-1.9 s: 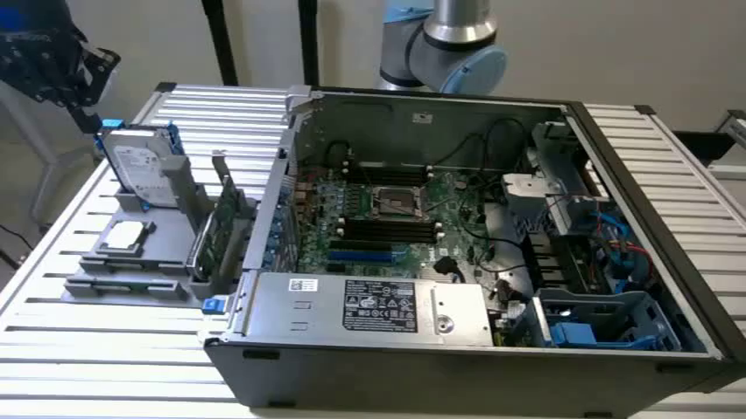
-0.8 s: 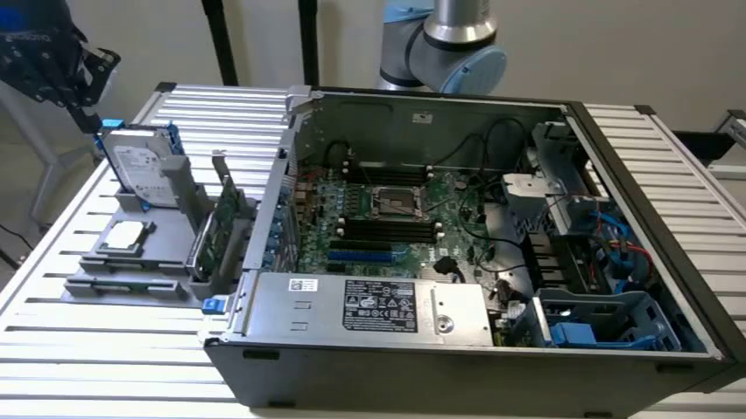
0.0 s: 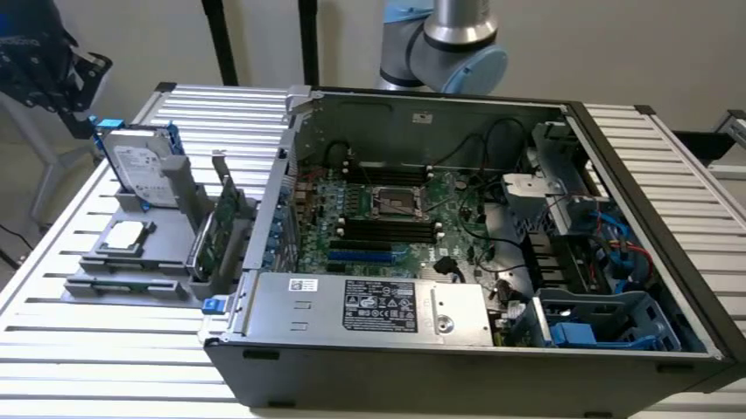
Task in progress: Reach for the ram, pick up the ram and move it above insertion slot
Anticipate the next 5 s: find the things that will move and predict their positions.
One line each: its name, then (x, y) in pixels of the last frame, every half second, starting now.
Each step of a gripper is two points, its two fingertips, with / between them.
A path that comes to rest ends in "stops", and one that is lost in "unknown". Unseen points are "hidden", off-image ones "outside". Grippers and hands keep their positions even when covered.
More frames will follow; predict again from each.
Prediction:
gripper: (88, 135)/(88, 135) (75, 147)/(75, 147) (64, 160)/(64, 160) (53, 175)/(52, 175) (40, 191)/(40, 191) (27, 208)/(26, 208) (17, 224)/(17, 224) (38, 228)/(37, 228) (62, 229)/(61, 229) (77, 219)/(76, 219) (87, 206)/(86, 206)

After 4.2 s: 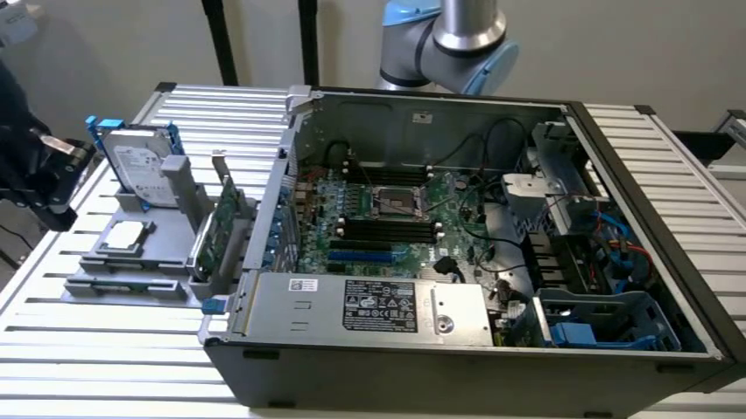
gripper: (69, 226)/(68, 226) (82, 213)/(81, 213) (87, 205)/(87, 205) (87, 205)/(87, 205) (87, 205)/(86, 205) (87, 206)/(86, 206) (88, 208)/(87, 208) (89, 210)/(88, 211) (89, 212)/(88, 212) stops

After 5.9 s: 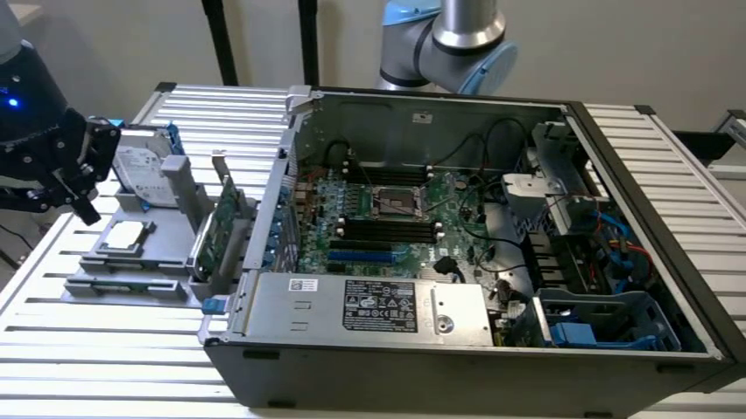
gripper: (93, 220)/(92, 221) (93, 221)/(92, 222) (93, 222)/(92, 222) (92, 223)/(92, 223) (92, 223)/(92, 224) (92, 224)/(92, 225) (92, 225)/(92, 226) (93, 226)/(93, 227) (95, 226)/(95, 226) (98, 221)/(92, 231) (101, 218)/(90, 237)

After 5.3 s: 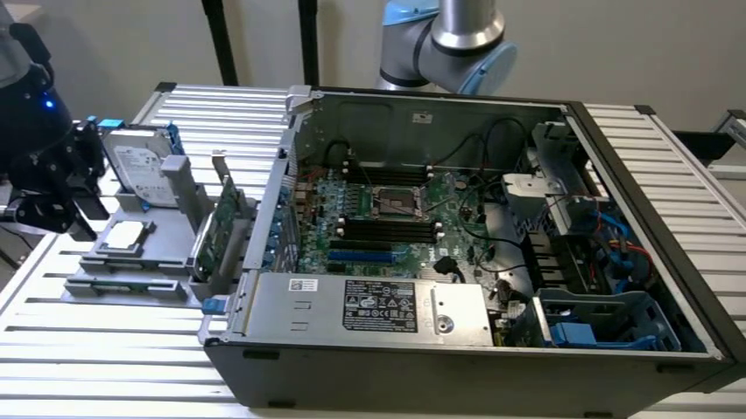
gripper: (101, 221)/(89, 241) (99, 227)/(87, 246) (98, 232)/(87, 251) (102, 237)/(91, 256) (105, 242)/(95, 261) (109, 246)/(99, 265) (113, 249)/(103, 268) (117, 253)/(107, 272) (120, 257)/(111, 275) (123, 261)/(114, 279) (124, 265)/(115, 283)

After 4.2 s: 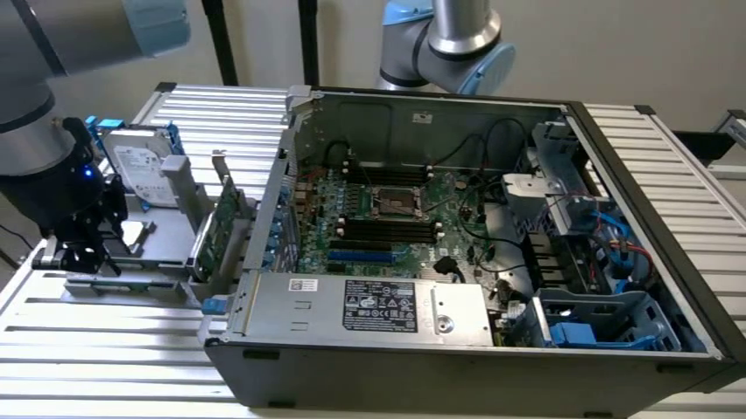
gripper: (121, 258)/(112, 277) (124, 262)/(114, 281) (124, 267)/(115, 285) (125, 271)/(117, 289) (128, 275)/(119, 293) (129, 278)/(120, 296) (131, 279)/(122, 298) (132, 280)/(124, 299) (132, 284)/(126, 296) stops

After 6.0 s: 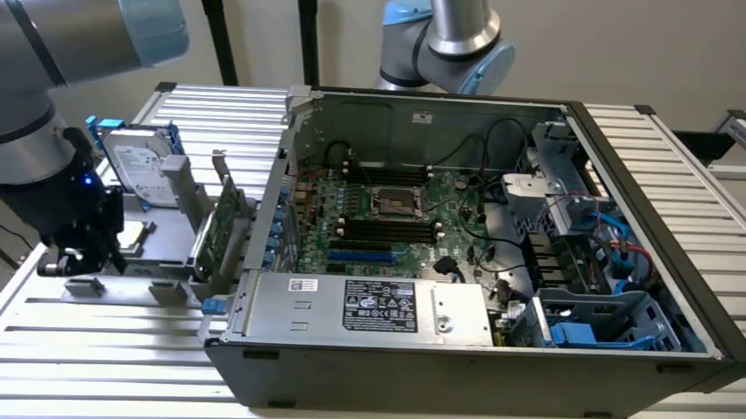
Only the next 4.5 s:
green RAM stick: (113, 271) (113, 260) (112, 249) (112, 238) (112, 227) (119, 213) (126, 199) (137, 184) (159, 178) (174, 177)
gripper: (119, 274)/(118, 277) (113, 264)/(111, 267) (110, 253)/(108, 256) (113, 242)/(111, 245) (119, 230)/(117, 233) (125, 218)/(124, 221) (135, 203)/(134, 206) (150, 187)/(149, 190) (172, 178)/(171, 181) (198, 176)/(197, 179)

